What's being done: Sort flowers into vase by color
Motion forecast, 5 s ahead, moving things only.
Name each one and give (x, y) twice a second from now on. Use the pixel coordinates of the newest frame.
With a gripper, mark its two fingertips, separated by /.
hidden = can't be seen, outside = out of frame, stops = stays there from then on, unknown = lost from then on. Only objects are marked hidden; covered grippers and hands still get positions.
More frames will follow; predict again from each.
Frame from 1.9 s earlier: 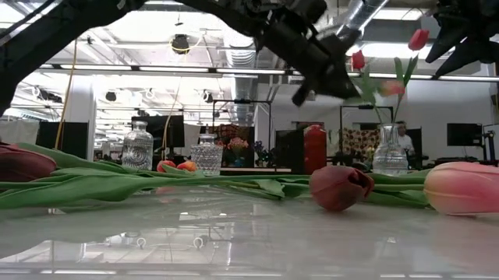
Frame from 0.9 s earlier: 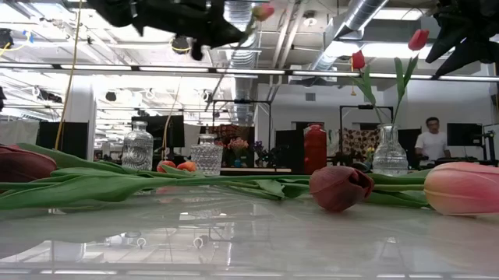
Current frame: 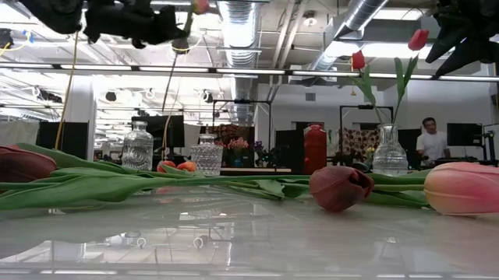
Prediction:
pink tulip: (182, 47) (173, 51) (164, 55) (159, 59) (155, 103) stops
robot's left gripper: (185, 35)/(185, 35) (163, 37)/(163, 37) (162, 47)/(162, 47) (161, 55)/(163, 54) (157, 54)/(163, 53) (165, 33)/(169, 29) (173, 27)/(174, 22) (175, 30)/(176, 25) (176, 41)/(177, 36) stops
robot's right gripper: (426, 63)/(437, 76) (426, 63)/(437, 76) (426, 64)/(437, 76) (426, 64)/(437, 76) (425, 64)/(436, 76) (409, 55)/(419, 70) (395, 56)/(403, 74) (395, 73)/(399, 94) (367, 102)/(371, 123) (373, 156)/(374, 168) (372, 174)/(374, 182)

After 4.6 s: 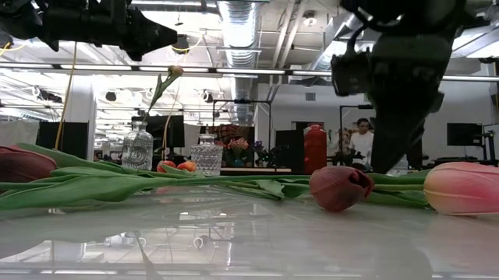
pink tulip: (378, 182) (378, 182) (378, 182) (378, 182) (378, 182) (386, 155) (359, 113) (326, 84) (292, 80) (240, 49) (215, 30)
pink tulip: (394, 191) (394, 191) (394, 191) (394, 191) (394, 191) (396, 187) (380, 188) (370, 189) stops
dark red tulip: (304, 187) (304, 187) (304, 187) (304, 187) (304, 187) (302, 187) (277, 162) (140, 175) (183, 181) stops
dark red tulip: (90, 177) (90, 177) (90, 177) (90, 177) (90, 177) (88, 176) (72, 172) (55, 159) (66, 174) (70, 176) (70, 176)
robot's left gripper: (177, 40)/(177, 35) (177, 43)/(177, 38) (177, 43)/(177, 38) (177, 43)/(177, 38) (177, 43)/(177, 38) (177, 43)/(177, 38) (177, 42)/(177, 37) (177, 40)/(176, 32) (178, 37)/(176, 27) (204, 36)/(201, 22) (226, 34)/(223, 18)
robot's right gripper: (375, 167)/(376, 176) (369, 174)/(372, 181) (366, 187)/(369, 191) (367, 197)/(368, 199) (371, 192)/(371, 192) (380, 156)/(379, 156) (372, 116)/(371, 116) (324, 85)/(322, 84) (305, 76)/(303, 74) (263, 47)/(261, 45) (243, 26)/(241, 24)

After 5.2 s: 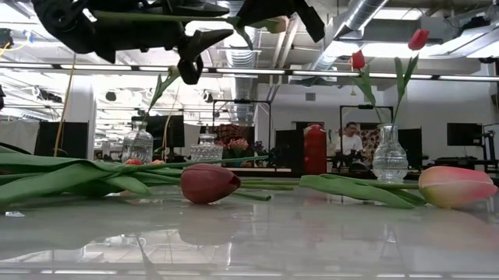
pink tulip: (204, 22) (203, 19) (203, 20) (210, 29) (214, 34) (201, 34) (184, 35) (168, 36) (157, 44) (147, 51) (148, 70)
robot's left gripper: (234, 31)/(230, 14) (236, 30)/(233, 12) (235, 28)/(232, 11) (234, 20)/(233, 19) (234, 21)/(234, 19) (239, 38)/(239, 37) (220, 16)/(220, 15) (169, 18)/(169, 18) (147, 44)/(147, 44) (149, 47)/(149, 47) (152, 65)/(154, 65)
robot's right gripper: (241, 25)/(240, 22) (240, 23)/(239, 20) (236, 16)/(234, 13) (237, 18)/(234, 13) (240, 24)/(229, 3) outside outside (297, 35)/(298, 36) (289, 62)/(293, 64) (273, 94)/(277, 93) (269, 115)/(274, 111)

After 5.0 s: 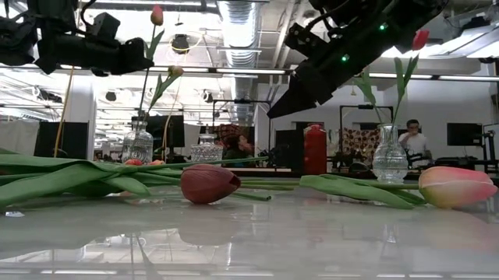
pink tulip: (148, 70) (147, 97) (152, 100) stops
pink tulip: (370, 189) (370, 189) (370, 189) (370, 189) (370, 189) (370, 189) (370, 189) (372, 187) (371, 162) (357, 112) (332, 85)
dark red tulip: (181, 182) (181, 182) (181, 182) (181, 182) (181, 182) (181, 182) (181, 182) (181, 182) (181, 182) (177, 181) (169, 180)
robot's left gripper: (152, 65)/(154, 65) (145, 84)/(151, 83) (142, 100)/(150, 100) (147, 92)/(153, 91) (149, 95)/(154, 93) (150, 94)/(154, 93) (150, 94)/(154, 93) (151, 94)/(155, 91) (155, 92)/(157, 86) (157, 84)/(156, 73) (163, 48)/(159, 33)
robot's right gripper: (269, 115)/(274, 111) (269, 107)/(274, 104) (285, 82)/(287, 82) (322, 93)/(323, 107) (348, 119)/(350, 137) (341, 159)/(343, 167) (341, 193)/(342, 195) (342, 199)/(342, 199) (354, 157)/(353, 158) (357, 105)/(356, 106) (338, 92)/(337, 92)

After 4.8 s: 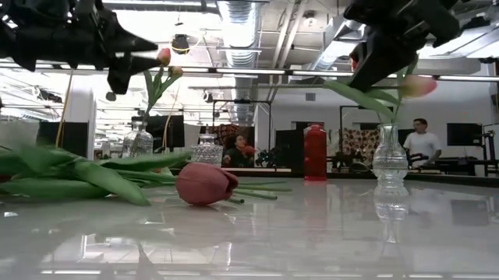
pink tulip: (343, 89) (316, 79) (285, 64) (272, 56) (269, 45) (269, 42) (276, 52) (281, 66) (284, 75) (252, 52) (206, 36)
robot's left gripper: (161, 61)/(158, 48) (171, 50)/(168, 34) (189, 76)/(189, 57) (245, 59)/(246, 37) (307, 56)/(309, 31) (316, 49)/(317, 37) (316, 45)/(316, 44) (314, 53)/(314, 53) (301, 70)/(301, 70) (279, 40)/(279, 40) (218, 2)/(218, 2)
robot's right gripper: (347, 93)/(346, 93) (324, 83)/(322, 82) (310, 69)/(308, 67) (306, 62)/(304, 60) (307, 55)/(305, 53) (307, 47)/(305, 44) (308, 48)/(302, 39) (308, 60)/(300, 46) (309, 61)/(304, 48) (310, 64)/(307, 53) (305, 72)/(304, 65)

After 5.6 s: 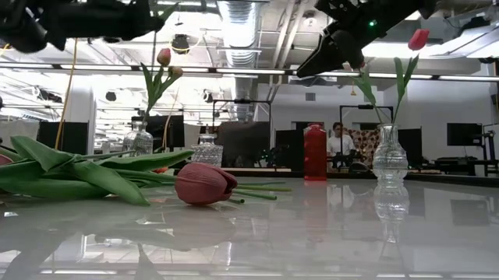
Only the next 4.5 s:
pink tulip: (157, 39) (145, 48) (143, 58) (141, 70) (137, 95) stops
robot's left gripper: (163, 23)/(163, 23) (152, 30)/(152, 30) (150, 45)/(150, 45) (148, 55)/(148, 55) (137, 58)/(147, 56) (127, 61)/(139, 61) (118, 56)/(129, 56) (125, 51)/(134, 49) (135, 42)/(139, 37) (139, 39)/(138, 30)
robot's right gripper: (298, 75)/(298, 72) (297, 76)/(298, 73) (297, 76)/(297, 73) (297, 76)/(298, 73) (297, 76)/(298, 73) (297, 76)/(298, 74) (297, 75)/(298, 74) (297, 75)/(298, 74) (289, 62)/(291, 64) (262, 47)/(265, 51)

